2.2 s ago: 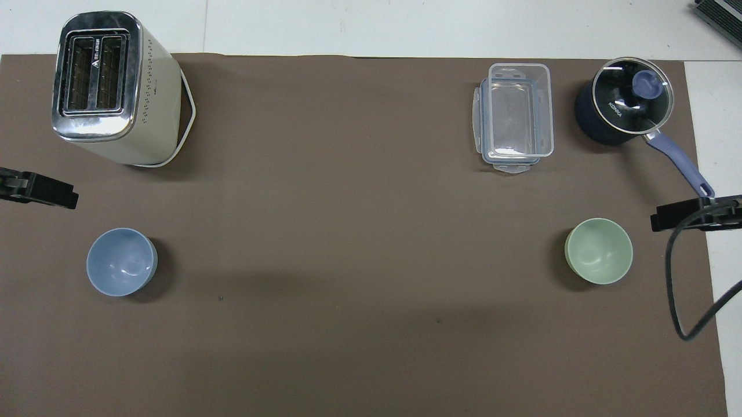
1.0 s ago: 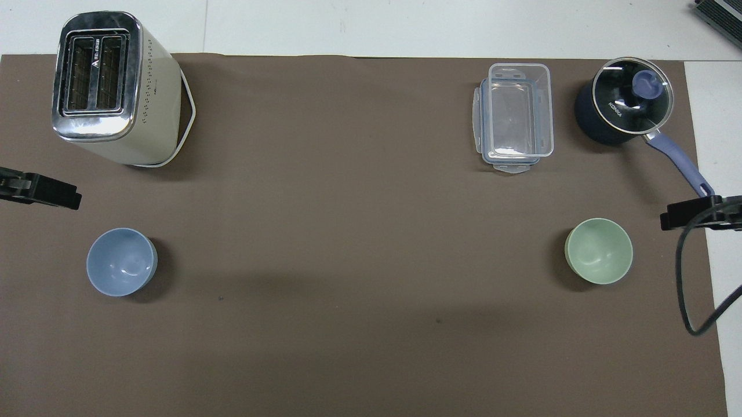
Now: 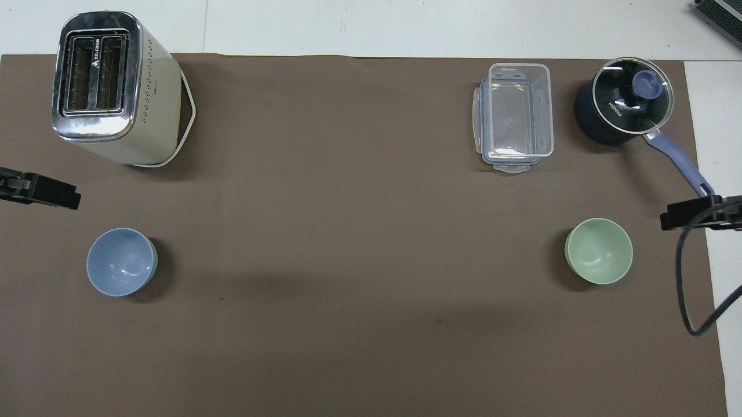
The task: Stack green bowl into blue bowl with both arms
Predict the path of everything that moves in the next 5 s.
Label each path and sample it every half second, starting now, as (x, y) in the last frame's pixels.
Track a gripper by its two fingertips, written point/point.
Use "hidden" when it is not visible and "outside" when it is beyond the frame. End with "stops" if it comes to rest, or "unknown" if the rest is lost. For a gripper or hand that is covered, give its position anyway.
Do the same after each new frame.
robot's left gripper: (72, 200)/(6, 191) (71, 200)/(6, 191) (71, 200)/(6, 191) (71, 200)/(6, 191) (71, 200)/(5, 191) (75, 201)/(10, 192) (91, 216)/(33, 211) (79, 225)/(29, 221) (78, 235)/(33, 230) (94, 246)/(56, 243) (104, 253)/(73, 252)

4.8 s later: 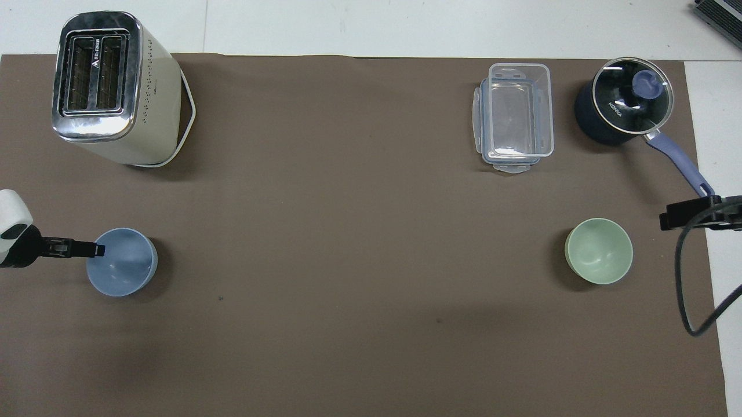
blue bowl: (122, 262) (122, 262) (124, 259) (167, 255) (267, 252) (343, 264) (368, 273) stops
robot's left gripper: (99, 249)/(66, 247) (108, 256)/(81, 256) (100, 258)/(98, 258) (123, 245)/(121, 245) (236, 246)/(234, 246) (323, 265)/(321, 265) (341, 272)/(338, 272) (348, 270)/(323, 273) (315, 253)/(272, 254) (225, 213)/(176, 207) (131, 181)/(74, 172)
robot's right gripper: (738, 219)/(669, 219) (738, 219)/(669, 219) (738, 219)/(669, 219) (738, 219)/(669, 219) (738, 220)/(669, 220) (737, 220)/(668, 221) (735, 219)/(667, 220) (714, 210)/(650, 211) (665, 212)/(615, 219) (657, 225)/(615, 233) (648, 237)/(609, 248)

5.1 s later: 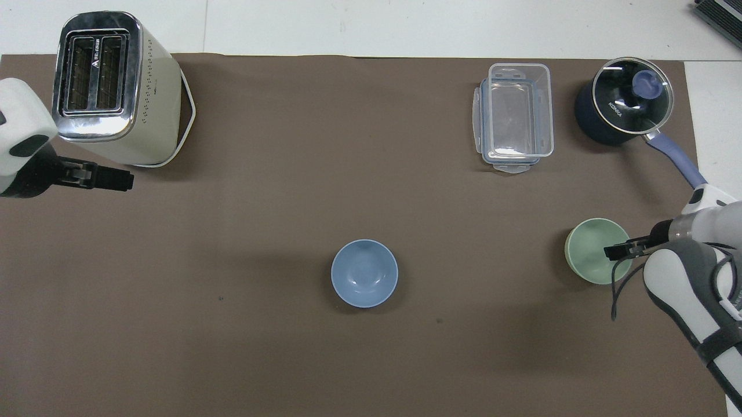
green bowl: (598, 250) (597, 251) (600, 249) (596, 234) (514, 225) (418, 231) (383, 243) (373, 265) (363, 276) stops
robot's left gripper: (125, 178)/(67, 170) (106, 164)/(45, 155) (100, 168)/(39, 158) (100, 183)/(40, 173) (96, 186)/(36, 176) (91, 193)/(31, 184) stops
robot's right gripper: (647, 238)/(610, 248) (631, 243)/(620, 247) (633, 236)/(631, 237) (636, 221)/(634, 222) (553, 219)/(550, 219) (457, 230)/(454, 230) (422, 241)/(420, 241) (412, 263)/(409, 263) (401, 273)/(399, 273) stops

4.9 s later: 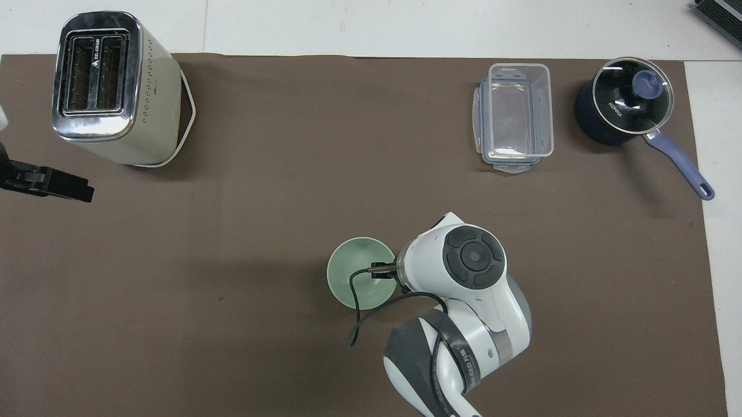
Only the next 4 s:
robot's right gripper: (399, 271)/(397, 271) (399, 271)/(397, 271) (399, 271)/(397, 271) (407, 270)/(388, 271) (454, 227)/(409, 225) (545, 195)/(495, 190) (619, 191)/(564, 183) (699, 198)/(635, 189) (702, 203)/(636, 196)

